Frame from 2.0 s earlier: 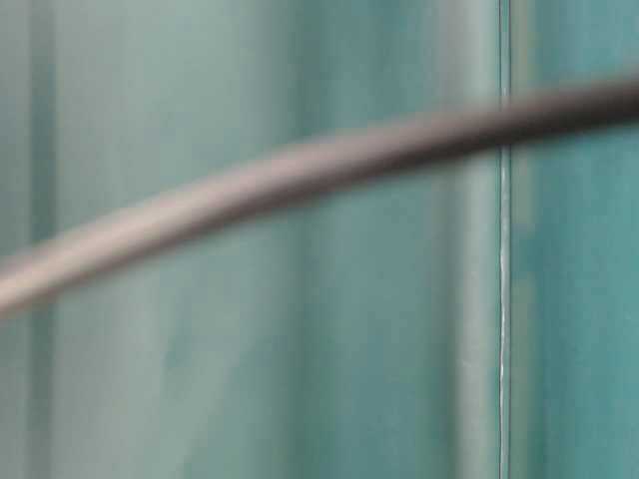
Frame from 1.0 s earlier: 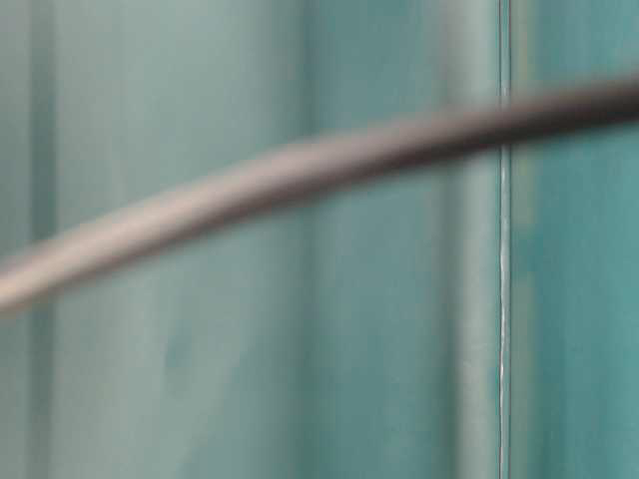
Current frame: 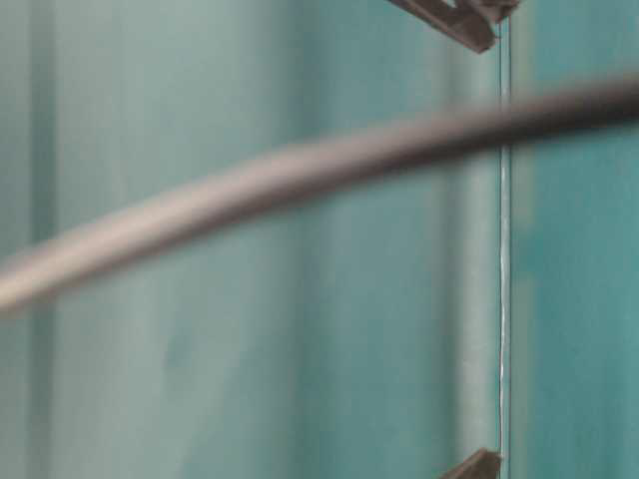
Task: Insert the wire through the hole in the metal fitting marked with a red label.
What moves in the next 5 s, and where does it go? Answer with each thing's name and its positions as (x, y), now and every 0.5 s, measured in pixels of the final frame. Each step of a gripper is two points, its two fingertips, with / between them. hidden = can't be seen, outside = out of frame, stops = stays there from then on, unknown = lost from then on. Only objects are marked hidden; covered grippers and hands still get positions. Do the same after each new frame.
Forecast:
thin white wire: hidden hidden hidden hidden hidden hidden hidden hidden (603, 112) (577, 108) (539, 102)
right gripper: (485, 47)/(505, 15) (571, 58)/(604, 28) (629, 70)/(636, 38) (637, 84)/(637, 48) (637, 90)/(637, 56) (637, 83)/(637, 57) (637, 76)/(637, 65) (637, 80)/(637, 75) (612, 88)/(615, 83) (572, 79)/(579, 74) (536, 63)/(545, 58)
left gripper: (485, 451)/(496, 456) (528, 444)/(540, 450) (537, 443)/(549, 449) (537, 443)/(549, 449) (537, 443)/(549, 449) (537, 443)/(549, 449) (537, 443)/(549, 449) (535, 443)/(547, 449) (491, 446)/(503, 451) outside outside

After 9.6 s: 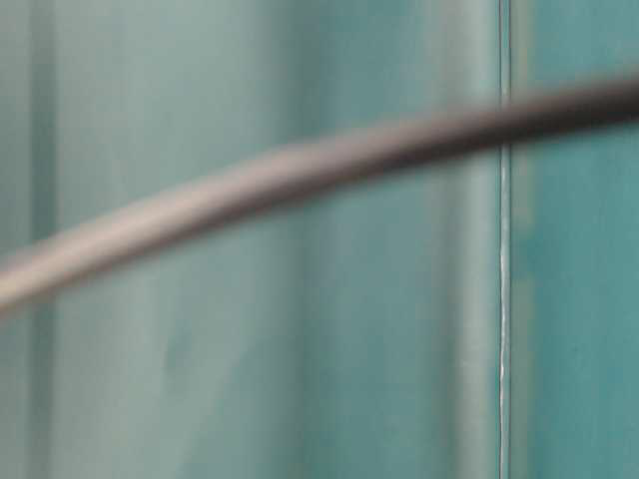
right gripper: outside outside outside outside outside outside (637, 103)/(637, 98) (637, 121)/(637, 116) (637, 138)/(637, 133) (637, 151)/(637, 146) (637, 155)/(637, 150)
left gripper: outside outside outside outside outside outside (637, 417)/(637, 457) (637, 382)/(637, 424) (637, 347)/(637, 391) (637, 331)/(637, 370) (637, 336)/(637, 352)

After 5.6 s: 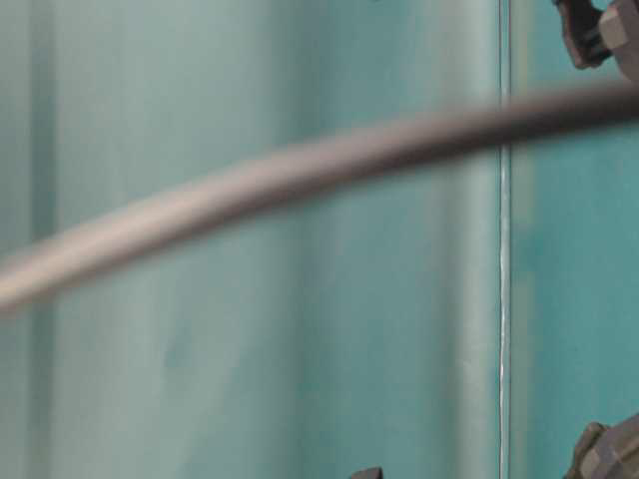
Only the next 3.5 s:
right gripper: (637, 155)/(637, 150) (637, 172)/(637, 130) (637, 115)/(637, 70) (637, 94)/(637, 49) stops
left gripper: (637, 349)/(637, 355) (637, 369)/(637, 375) outside outside outside outside outside outside

